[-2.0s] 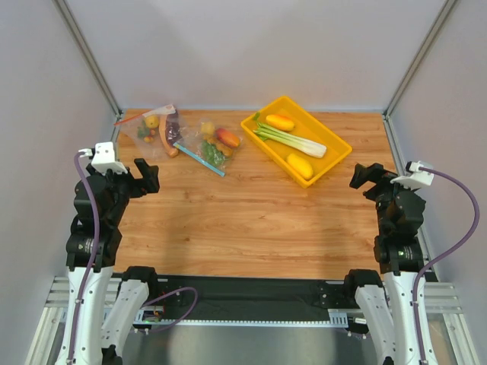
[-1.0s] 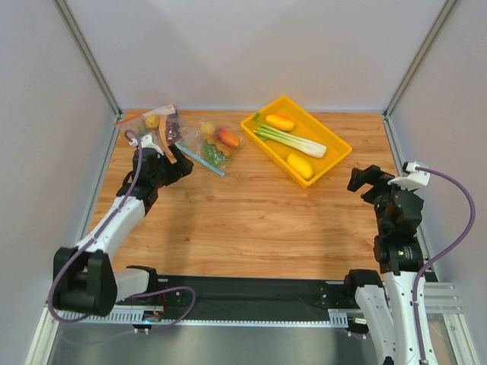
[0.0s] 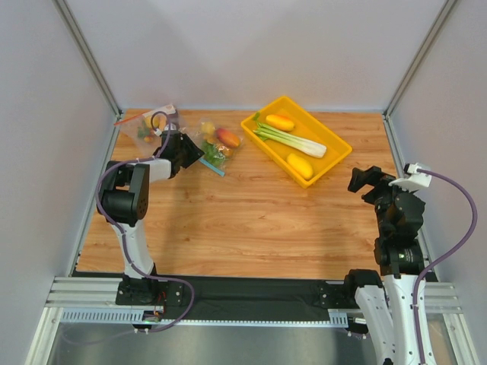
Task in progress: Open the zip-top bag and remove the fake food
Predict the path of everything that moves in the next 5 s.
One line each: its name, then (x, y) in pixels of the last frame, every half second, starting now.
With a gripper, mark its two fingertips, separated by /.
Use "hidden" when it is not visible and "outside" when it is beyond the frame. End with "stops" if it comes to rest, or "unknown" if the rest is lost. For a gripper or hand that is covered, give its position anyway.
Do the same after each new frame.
blue-zip bag of fake food: (212, 146) (215, 146) (216, 153) (217, 171) (215, 180) (219, 184) (227, 184) (248, 182) (246, 200) (245, 215) (242, 213)
robot's left gripper: (196, 157)/(203, 152) (203, 153)/(203, 153) (211, 154)/(211, 154) (212, 168)/(212, 168) (216, 177)/(216, 177) (219, 183)/(219, 183) (223, 185)/(230, 184) (218, 178)/(226, 184) (214, 174)/(222, 187) (224, 184)/(225, 195) (228, 194)/(228, 194)
robot's right gripper: (355, 168)/(382, 178) (347, 169)/(373, 175) (283, 185)/(309, 178) (244, 184)/(264, 171) (218, 201)/(236, 184) (222, 203)/(230, 194) (236, 189)/(236, 189) (250, 188)/(250, 188) (252, 210)/(252, 210) (253, 216)/(253, 216) (252, 213)/(253, 208)

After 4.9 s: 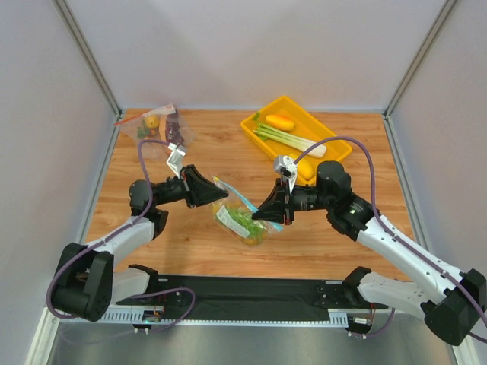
blue-zip bag of fake food: (243, 215) (238, 205) (235, 212) (233, 217) (233, 218) (233, 218) (233, 218) (232, 218) (231, 217) (238, 221) (241, 222)
robot's left gripper: (228, 192)/(228, 192) (228, 191)/(228, 191) (233, 203)/(233, 203) (233, 211)/(233, 211) (233, 211)/(233, 211) (233, 213)/(233, 213) (233, 213)/(233, 213) (232, 212)/(232, 212) (232, 212)/(232, 212) (232, 205)/(238, 212) (234, 206)/(239, 214)
robot's right gripper: (251, 215)/(251, 215) (255, 210)/(262, 197) (251, 203)/(260, 192) (236, 207)/(241, 199) (234, 207)/(238, 202) (231, 204)/(235, 200) (230, 203)/(231, 201) (230, 205)/(233, 202) (232, 203)/(232, 203) (236, 206)/(236, 206) (238, 210)/(238, 210)

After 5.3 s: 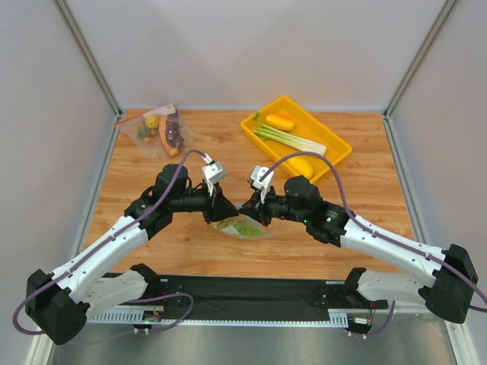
blue-zip bag of fake food: (241, 222) (241, 223) (240, 224) (240, 223) (240, 225) (242, 228) (242, 228) (243, 228) (244, 227) (248, 227) (252, 230)
robot's left gripper: (237, 210)/(238, 212) (238, 210)/(238, 210) (236, 207)/(236, 207) (231, 202)/(231, 202) (213, 187)/(213, 187) (222, 191)/(228, 196) (236, 198)/(244, 212) (244, 209)/(247, 214) (244, 209)/(244, 209) (237, 202)/(237, 202) (222, 185)/(222, 185)
robot's right gripper: (239, 209)/(239, 209) (240, 209)/(240, 208) (241, 210)/(241, 210) (244, 213)/(244, 213) (251, 222)/(251, 222) (253, 225)/(253, 225) (252, 226)/(252, 226) (251, 226)/(251, 226) (251, 223)/(251, 223) (251, 219)/(252, 218) (258, 228)/(258, 228)

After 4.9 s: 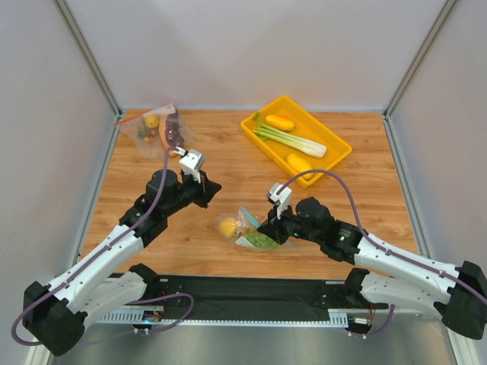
blue-zip bag of fake food: (252, 230) (253, 230) (252, 230) (252, 230) (250, 229) (249, 227) (249, 226) stops
robot's left gripper: (221, 186)/(221, 186) (234, 195)/(241, 207) (237, 199)/(246, 214) (244, 207)/(248, 217) (248, 219)/(249, 222) (246, 217)/(246, 217) (243, 214)/(243, 214) (241, 213)/(241, 213) (238, 209)/(238, 209) (239, 212)/(239, 212) (240, 213)/(240, 213)
robot's right gripper: (258, 228)/(258, 228) (256, 229)/(256, 229) (254, 226)/(254, 226) (254, 226)/(254, 226) (253, 224)/(253, 223) (252, 220)/(252, 220) (251, 218)/(251, 218) (252, 217)/(252, 217) (254, 227)/(265, 215) (249, 214)/(254, 208) (246, 217)/(248, 213)

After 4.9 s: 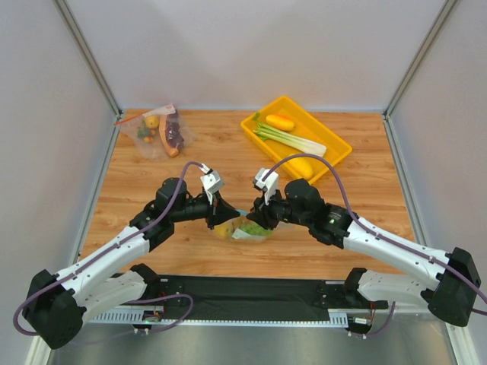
blue-zip bag of fake food: (246, 225) (246, 225) (247, 225) (250, 225) (252, 225) (251, 224) (245, 221) (239, 218) (238, 216) (243, 218) (246, 220)
robot's left gripper: (240, 213)/(240, 213) (239, 214)/(239, 214) (239, 214)/(239, 214) (239, 214)/(239, 214) (239, 213)/(239, 213) (234, 210)/(234, 210) (226, 203)/(226, 203) (217, 197)/(217, 197) (214, 197)/(214, 197) (223, 200)/(223, 200) (229, 206)/(229, 206)
robot's right gripper: (247, 216)/(250, 211) (246, 218)/(248, 215) (246, 218)/(248, 215) (248, 216)/(248, 216) (250, 216)/(250, 215) (252, 215)/(253, 215) (259, 217)/(259, 217) (263, 217)/(263, 217) (265, 218)/(265, 218) (259, 218)/(271, 205) (250, 213)/(258, 204)

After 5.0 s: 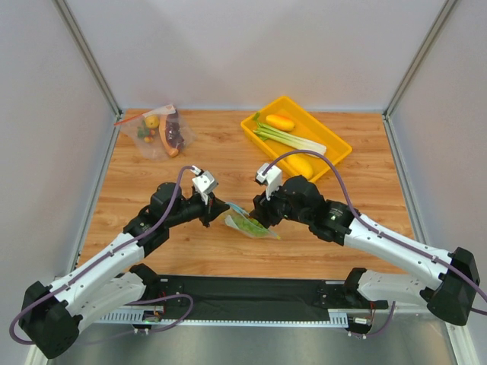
blue-zip bag of fake food: (246, 221) (246, 221) (246, 220) (245, 216) (241, 217) (242, 214) (243, 211) (243, 211) (241, 211) stops
robot's left gripper: (229, 206)/(229, 206) (229, 207)/(229, 207) (227, 204)/(230, 209) (218, 188)/(228, 195) (219, 207)/(229, 211) (208, 207)/(221, 211) (207, 222)/(221, 225) (220, 224)/(222, 224) (221, 208)/(221, 208) (228, 207)/(228, 207) (230, 209)/(230, 209)
robot's right gripper: (250, 214)/(258, 205) (248, 217)/(255, 210) (249, 215)/(249, 215) (246, 204)/(246, 204) (245, 200)/(245, 200) (244, 197)/(244, 197) (243, 193)/(243, 193) (244, 194)/(244, 194) (251, 199)/(251, 199) (261, 201)/(261, 201) (247, 204)/(260, 196)

